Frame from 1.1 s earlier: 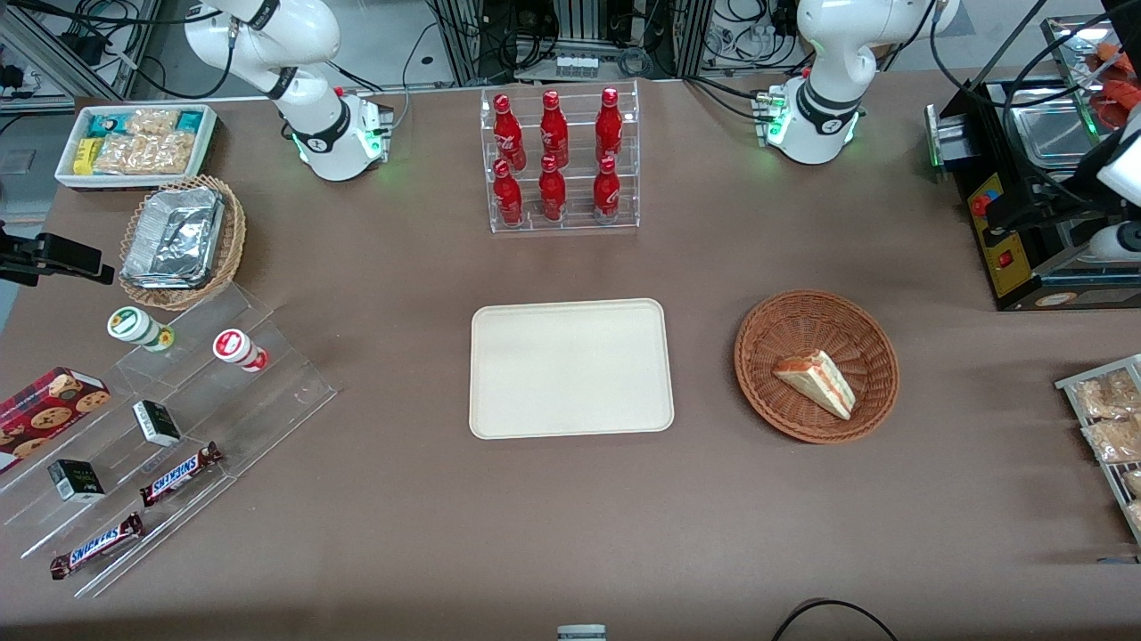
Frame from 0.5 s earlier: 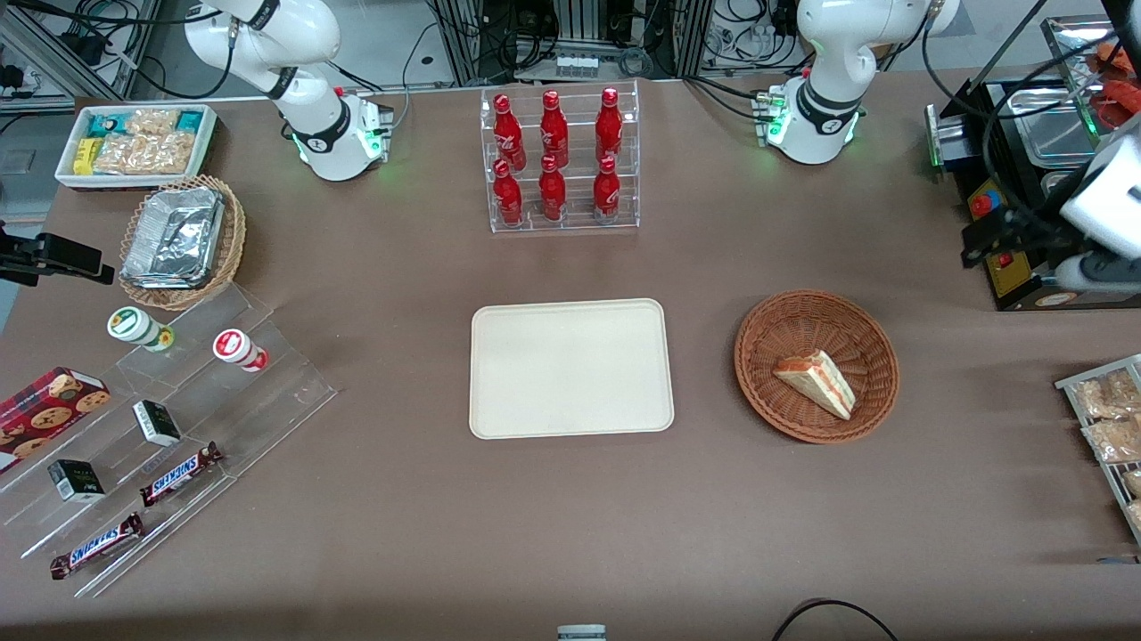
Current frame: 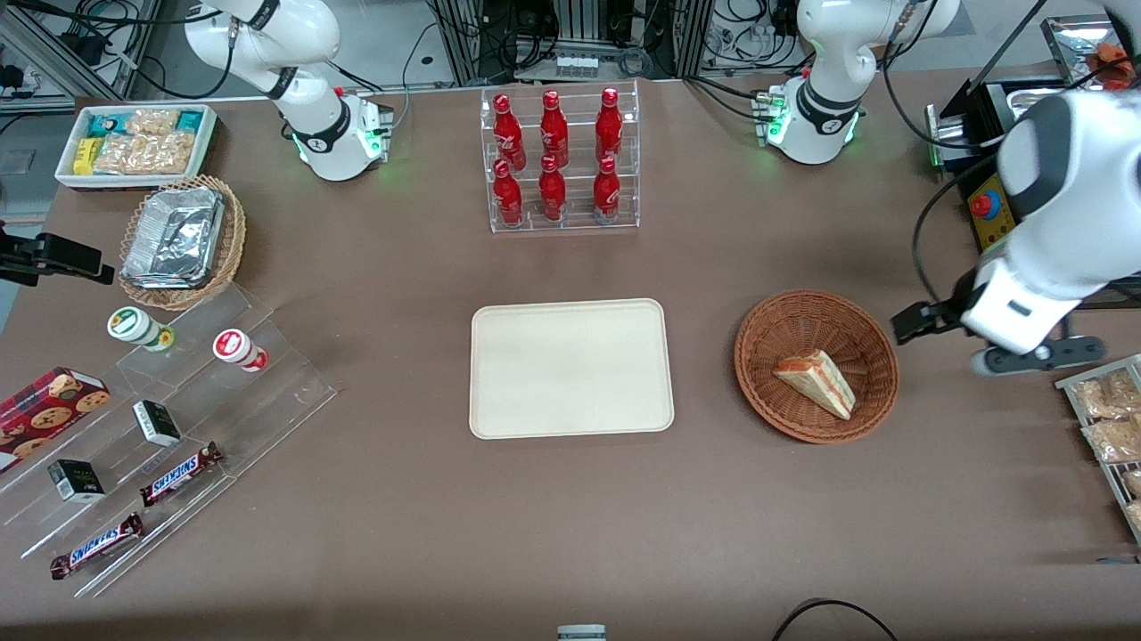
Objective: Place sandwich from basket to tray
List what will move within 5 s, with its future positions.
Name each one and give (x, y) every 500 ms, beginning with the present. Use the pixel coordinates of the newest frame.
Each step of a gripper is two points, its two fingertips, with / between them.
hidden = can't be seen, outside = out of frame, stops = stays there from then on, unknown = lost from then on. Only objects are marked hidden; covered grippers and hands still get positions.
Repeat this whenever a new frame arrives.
triangular sandwich: (815, 383) (815, 383) (815, 383) (815, 383) (819, 384) (772, 381) (683, 375) (596, 369) (563, 370) stops
gripper: (899, 339)/(961, 329) (832, 368)/(874, 340) (808, 373)/(841, 340) (800, 382)/(830, 352) (811, 382)/(821, 371) (825, 353)/(832, 347) (674, 329)/(682, 326) (585, 337)/(593, 336) (559, 350)/(567, 350) (552, 348)/(562, 348) (536, 343)/(578, 345)

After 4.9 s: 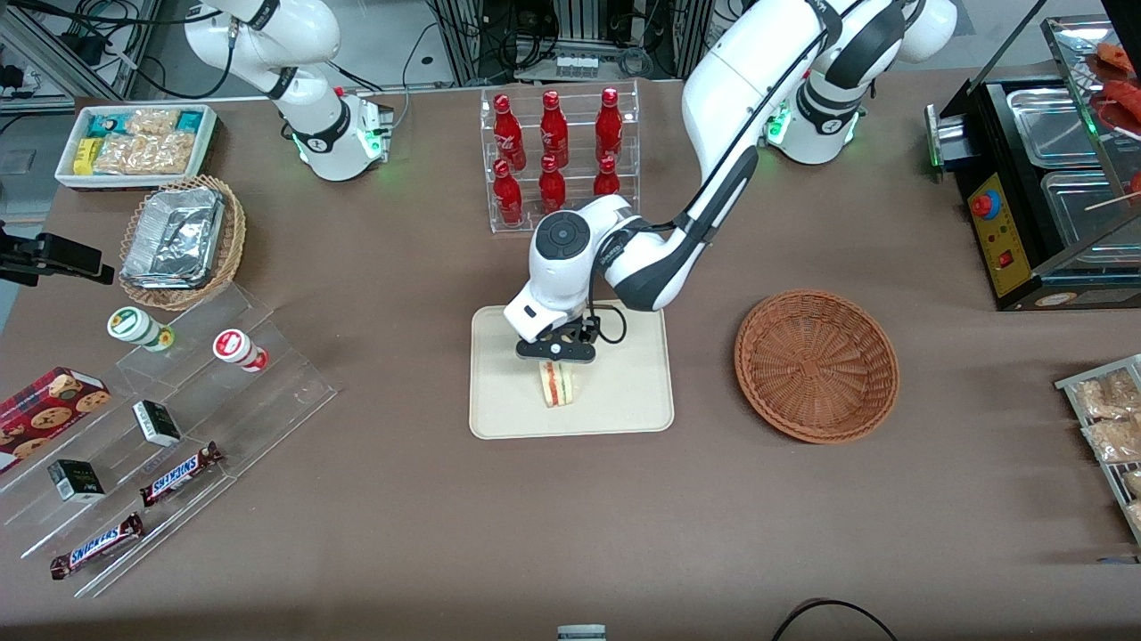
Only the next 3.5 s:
gripper: (539, 344)/(575, 346) (538, 349)/(592, 344) (653, 364)/(709, 340) (780, 347)/(838, 319) (891, 277)/(959, 263) (945, 253)/(1018, 248) (944, 260)/(1019, 255) (965, 274)/(1041, 268)

